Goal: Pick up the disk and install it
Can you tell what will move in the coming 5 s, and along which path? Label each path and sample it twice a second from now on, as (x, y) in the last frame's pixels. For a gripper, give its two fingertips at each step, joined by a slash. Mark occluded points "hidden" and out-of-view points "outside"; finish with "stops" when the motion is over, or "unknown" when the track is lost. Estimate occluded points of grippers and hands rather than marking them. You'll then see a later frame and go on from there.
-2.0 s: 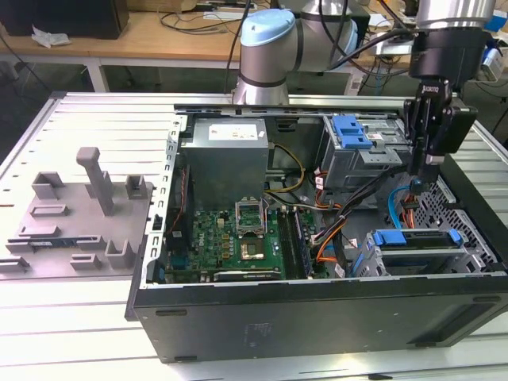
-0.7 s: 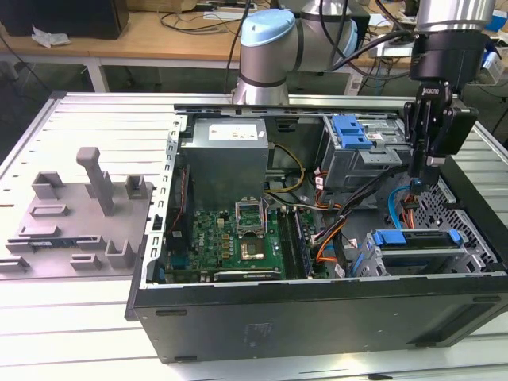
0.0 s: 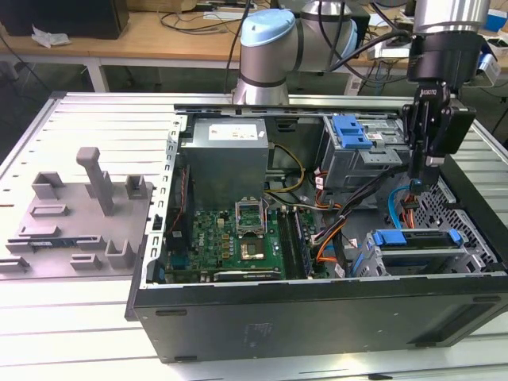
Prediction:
black SATA power connector: (420, 189) (420, 189) (420, 189) (420, 189) (421, 189) (423, 189) (426, 189) (428, 190) (430, 190) (431, 192) (432, 195)
gripper: (419, 178)/(428, 183) (418, 178)/(427, 182) (419, 179)/(425, 183) (418, 180)/(425, 184) (418, 181)/(424, 184) (420, 182)/(422, 184) (420, 183)/(423, 184) (425, 183)/(428, 185) (434, 183)/(436, 184) (437, 185)/(439, 187) (435, 189)/(437, 191)

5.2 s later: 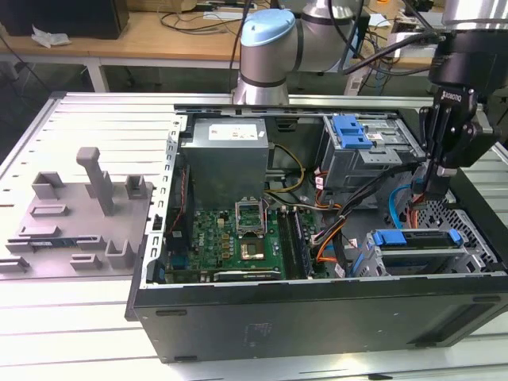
black SATA power connector: (432, 196) (431, 198) (430, 200) (429, 202) (429, 203) (431, 205) (433, 207) (434, 209) (436, 211) (440, 217) (441, 218)
gripper: (434, 190)/(436, 192) (432, 192)/(434, 194) (432, 195)/(434, 198) (430, 195)/(432, 198) (432, 197)/(434, 200) (434, 200)/(436, 203) (436, 202)/(438, 206) (438, 204)/(440, 208) (439, 205)/(441, 209) (445, 212)/(447, 216) (446, 213)/(448, 217)

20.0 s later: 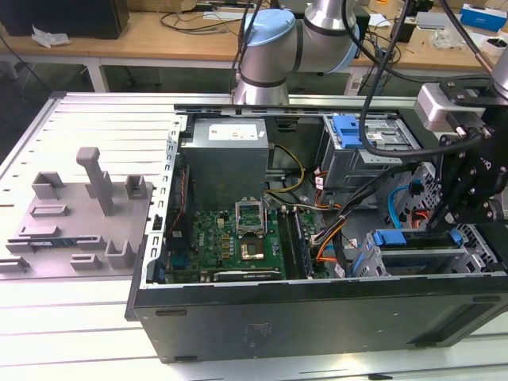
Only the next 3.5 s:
gripper: (439, 222)/(441, 226) (440, 222)/(442, 227) (440, 223)/(442, 227) (438, 225)/(440, 229) (437, 226)/(439, 230) (436, 227)/(438, 231) (440, 215)/(447, 228) (447, 199)/(458, 220)

